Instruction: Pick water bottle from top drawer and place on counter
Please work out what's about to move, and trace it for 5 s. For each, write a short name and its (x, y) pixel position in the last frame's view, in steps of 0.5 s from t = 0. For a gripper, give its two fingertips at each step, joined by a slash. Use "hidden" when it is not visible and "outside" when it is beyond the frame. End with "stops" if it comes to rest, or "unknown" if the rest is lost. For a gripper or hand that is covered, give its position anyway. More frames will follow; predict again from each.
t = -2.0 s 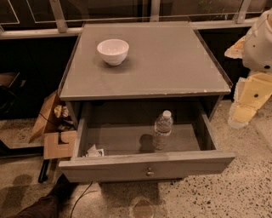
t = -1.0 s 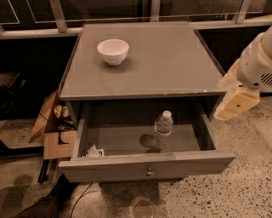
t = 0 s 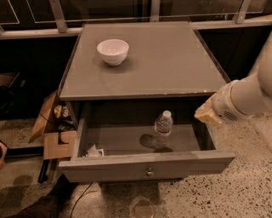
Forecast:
robot gripper with yellow fingers: (196, 116)/(197, 111) (191, 115)/(193, 111) (193, 115)/(194, 111) (193, 119)/(198, 110) (190, 129)/(202, 105) (186, 134)/(201, 106) (179, 139)/(194, 112) (171, 141)/(187, 112) (166, 141)/(181, 111) (162, 139)/(176, 109) (156, 141)/(171, 112)

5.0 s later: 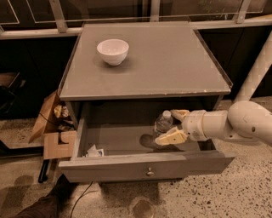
clear plastic water bottle: (163, 130) (162, 130) (161, 131) (161, 131) (162, 130) (162, 124) (163, 118) (163, 98) (162, 96) (162, 84) (162, 71)
robot gripper with yellow fingers: (156, 141)/(171, 112) (153, 140)/(168, 113) (150, 136)/(163, 116) (151, 133)/(162, 118) (153, 132)/(162, 118) (152, 125)/(162, 110) (152, 118)/(162, 102) (151, 97)/(161, 81) (150, 94)/(160, 78) (149, 81)/(160, 66) (149, 68)/(160, 53)

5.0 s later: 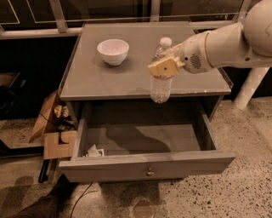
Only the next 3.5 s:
clear plastic water bottle: (162, 71) (158, 60) (153, 56) (152, 57) (152, 58) stops
robot gripper with yellow fingers: (149, 68)/(160, 53) (146, 58)/(156, 45) (142, 53)/(152, 41) (140, 53)/(150, 42) (141, 54)/(151, 43) stops

